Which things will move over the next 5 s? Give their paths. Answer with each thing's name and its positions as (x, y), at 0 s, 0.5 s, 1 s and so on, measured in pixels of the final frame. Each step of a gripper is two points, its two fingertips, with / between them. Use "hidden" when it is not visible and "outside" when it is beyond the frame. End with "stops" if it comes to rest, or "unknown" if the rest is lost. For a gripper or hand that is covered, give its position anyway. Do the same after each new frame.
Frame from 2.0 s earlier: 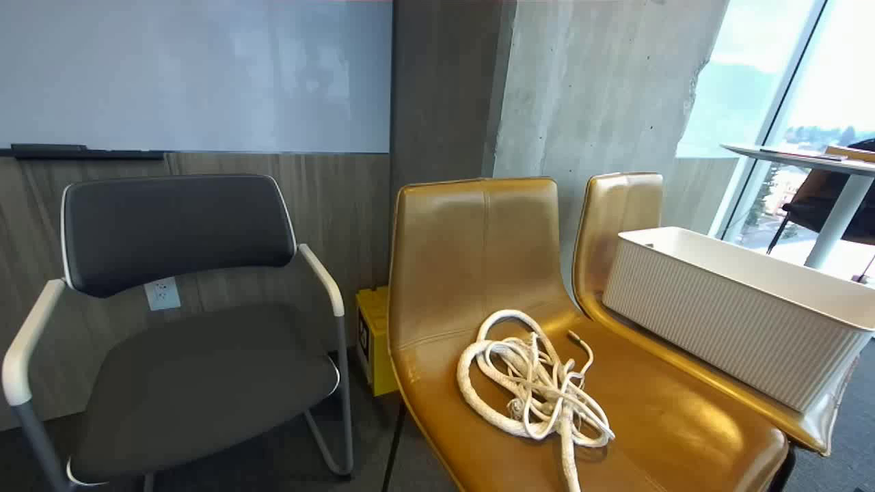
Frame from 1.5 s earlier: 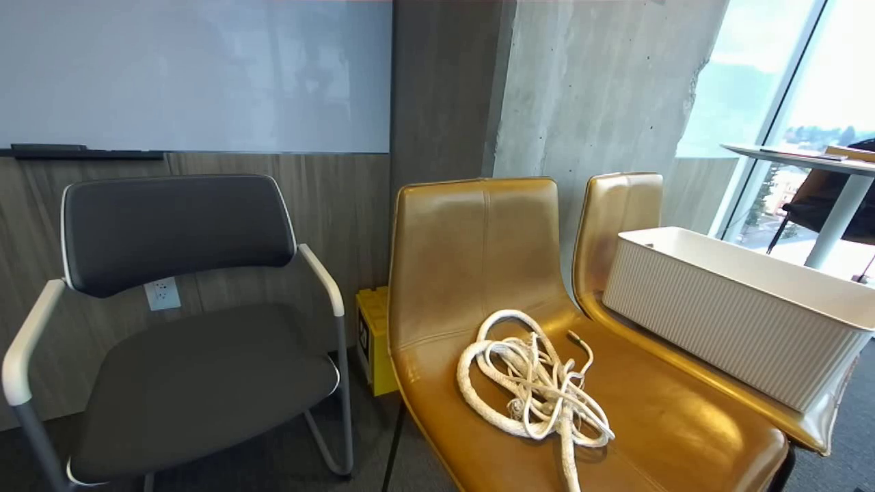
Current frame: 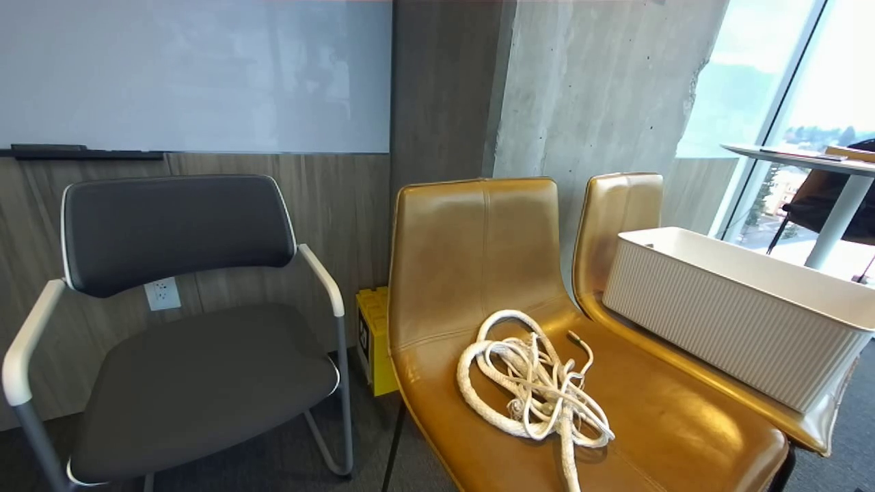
thick white rope: (517, 390) (517, 390) (517, 390) (516, 389) (510, 382) (503, 375) (498, 369) (497, 366) (518, 368) (552, 371) (558, 370)
long thin white cord: (547, 387) (547, 387) (547, 387) (546, 386) (540, 381) (533, 375) (527, 368) (529, 359) (570, 305) (629, 230) (736, 137)
medium white rope: (540, 373) (540, 373) (540, 373) (540, 373) (533, 368) (526, 362) (524, 355) (527, 341) (571, 286) (633, 210) (701, 97)
gripper: outside (866, 114)/(848, 136) (690, 178)/(657, 208) (613, 318)/(582, 346) (590, 379)/(562, 405) (566, 387)/(536, 411) (553, 392)/(535, 404) (546, 381)/(546, 381) (593, 285)/(593, 285) (654, 161)/(654, 161) (761, 24)/(761, 24)

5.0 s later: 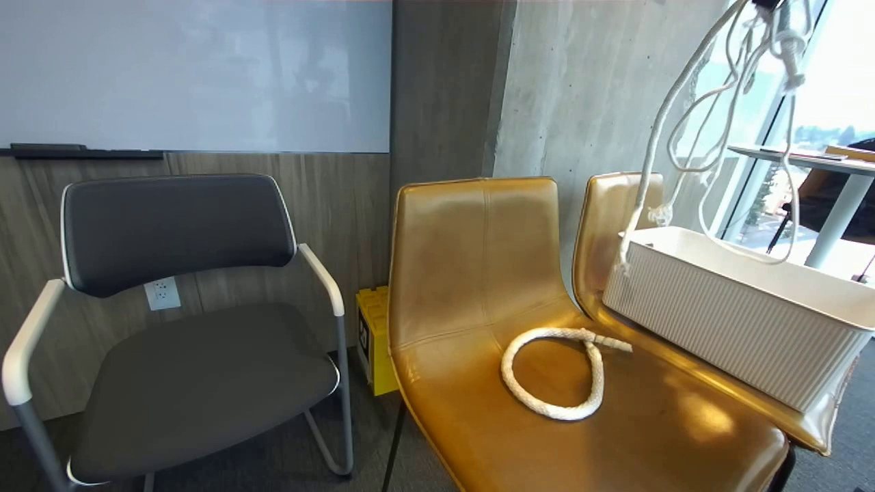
long thin white cord: (736, 137) (823, 88) (825, 130) hidden hidden hidden hidden hidden hidden hidden hidden
medium white rope: (701, 97) (794, 60) (794, 100) (756, 164) (706, 234) hidden hidden hidden hidden hidden hidden
gripper: (761, 24)/(761, 24) outside outside (808, 88)/(808, 88) (778, 111)/(776, 115) (744, 73)/(743, 83) (648, 105)/(654, 125) (614, 213)/(625, 247) (586, 305)/(603, 350) (558, 391)/(582, 452) (568, 378)/(588, 433)

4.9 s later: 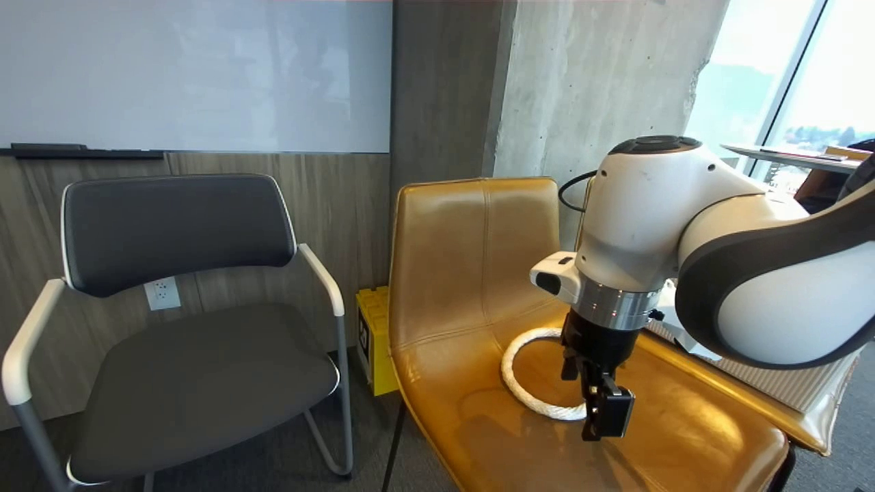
thick white rope: (558, 370) (558, 370) (558, 371) (558, 374) (558, 343) (581, 261) (643, 146) (756, 100) (798, 182) (757, 298) hidden
gripper: (568, 380)/(589, 436) (565, 395)/(586, 451) (568, 403)/(585, 451) (567, 417)/(572, 434) (567, 388)/(569, 396) (587, 237)/(588, 243) (672, 90)/(673, 95) (795, 34)/(795, 39) (830, 123)/(831, 128) (839, 153)/(840, 165) (813, 151)/(816, 180)

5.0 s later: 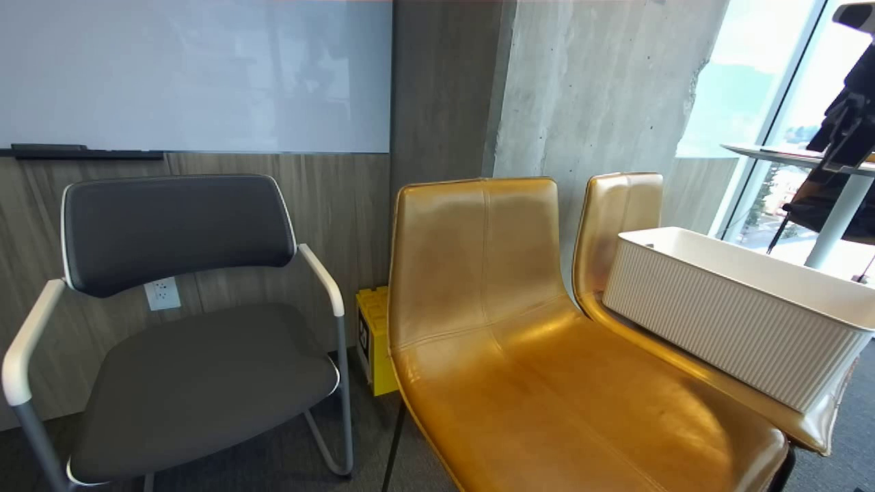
thick white rope: hidden hidden hidden hidden hidden hidden hidden (682, 277) (699, 207) (695, 129) (625, 60)
long thin white cord: hidden hidden hidden hidden hidden hidden hidden (697, 294) (706, 245) (701, 187) (652, 131)
gripper: (813, 151)/(816, 180) (769, 205)/(773, 236) (748, 237)/(754, 263) (714, 263)/(721, 287) (693, 294)/(700, 317) (682, 312)/(688, 332) (674, 314)/(676, 321) (675, 267)/(675, 269) (707, 179)/(707, 181) (714, 62)/(715, 64) outside

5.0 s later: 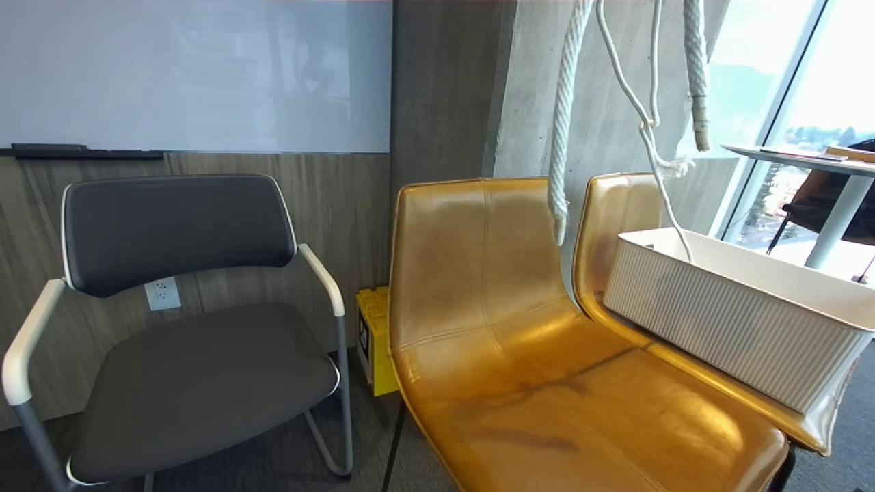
thick white rope: (625, 60) (541, 67) (536, 89) (567, 150) (598, 211) (584, 229) (633, 256) (618, 312) (553, 380) (526, 400) (526, 400)
long thin white cord: (652, 131) (553, 139) (562, 165) (579, 213) (597, 261) (575, 347) (569, 353) stops
gripper: outside outside outside (578, 83)/(580, 85) (598, 145)/(601, 147) (600, 149)/(615, 164) (618, 160)/(656, 187) (612, 205)/(658, 234) (615, 221)/(667, 245) (626, 214)/(679, 234) (636, 238)/(688, 260)

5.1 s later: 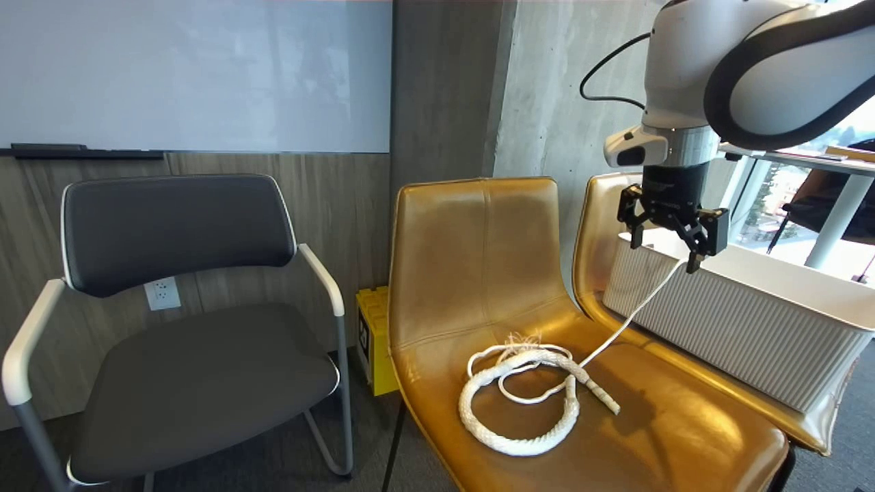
long thin white cord: (566, 351) (566, 351) (566, 351) (563, 342) (559, 331) (555, 321) (531, 308) (511, 309) (515, 318) (532, 333) (532, 344)
gripper: (638, 247)/(690, 269) (653, 265)/(704, 285) (670, 277)/(698, 289) (680, 284)/(682, 284) (631, 273)/(633, 273) (529, 257)/(531, 259) (452, 260)/(454, 261) (402, 263)/(404, 264) (429, 261)/(431, 262) (500, 272)/(501, 273) (519, 300)/(528, 308)

